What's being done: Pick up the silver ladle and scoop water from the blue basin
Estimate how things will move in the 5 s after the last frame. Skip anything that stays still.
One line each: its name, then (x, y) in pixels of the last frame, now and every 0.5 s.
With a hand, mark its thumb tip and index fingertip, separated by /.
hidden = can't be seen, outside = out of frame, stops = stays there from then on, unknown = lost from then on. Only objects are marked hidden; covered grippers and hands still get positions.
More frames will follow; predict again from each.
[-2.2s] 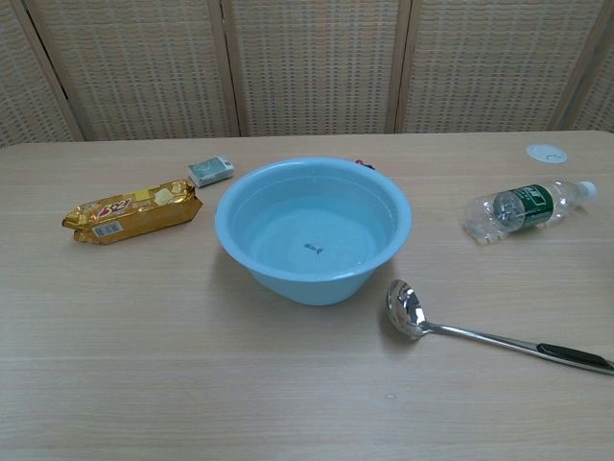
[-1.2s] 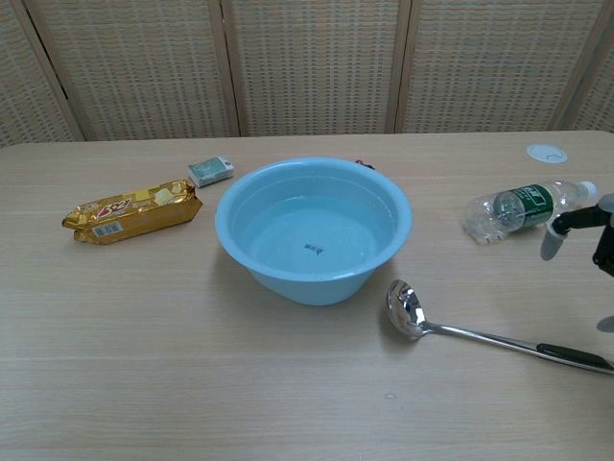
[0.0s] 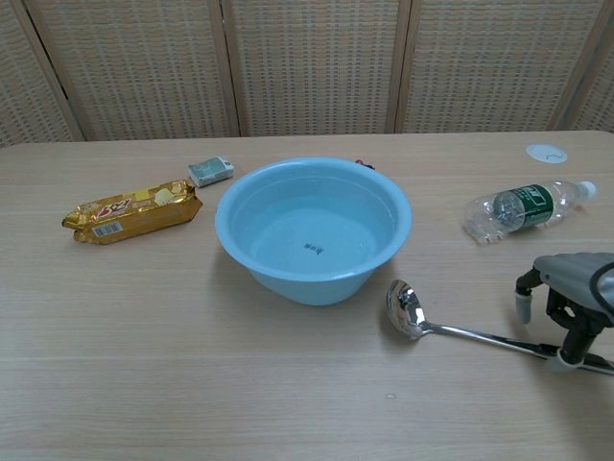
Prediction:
silver ladle: (489, 335) (487, 326) (487, 325) (487, 325) (487, 325) (487, 325) (488, 325) (490, 321) (505, 310) (513, 299) (484, 240)
five-fingered robot hand: (549, 364)/(525, 322) (544, 344)/(528, 305) (539, 342)/(527, 311) (536, 335)/(529, 311) (534, 338)/(527, 317) (534, 341)/(527, 324) (533, 338)/(527, 326) (543, 330)/(536, 319) (568, 316)/(560, 303) (585, 300)/(577, 286) (558, 233)/(549, 219)

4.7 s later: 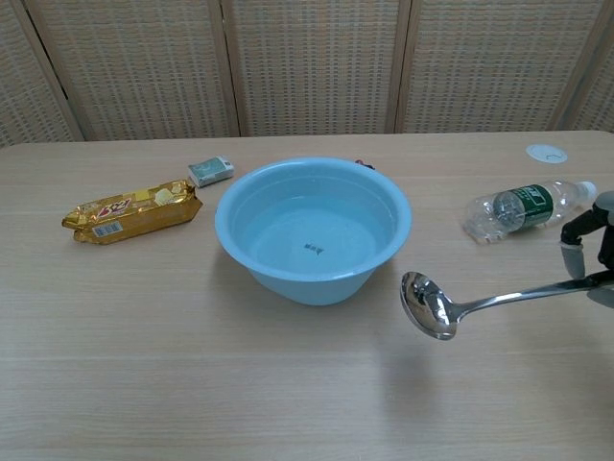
silver ladle: (512, 297) (464, 202) (386, 145) (363, 172) (351, 161) (359, 158) (366, 178) (375, 203) (391, 210) (393, 172) (393, 167)
five-fingered robot hand: (588, 294)/(579, 279) (538, 192)/(529, 179) (435, 136)/(428, 126) (400, 162)/(394, 152) (394, 150)/(387, 139) (391, 144)/(382, 135) (390, 161)/(382, 154) (409, 188)/(400, 179) (429, 187)/(420, 176) (437, 153)/(429, 142) (438, 148)/(431, 138)

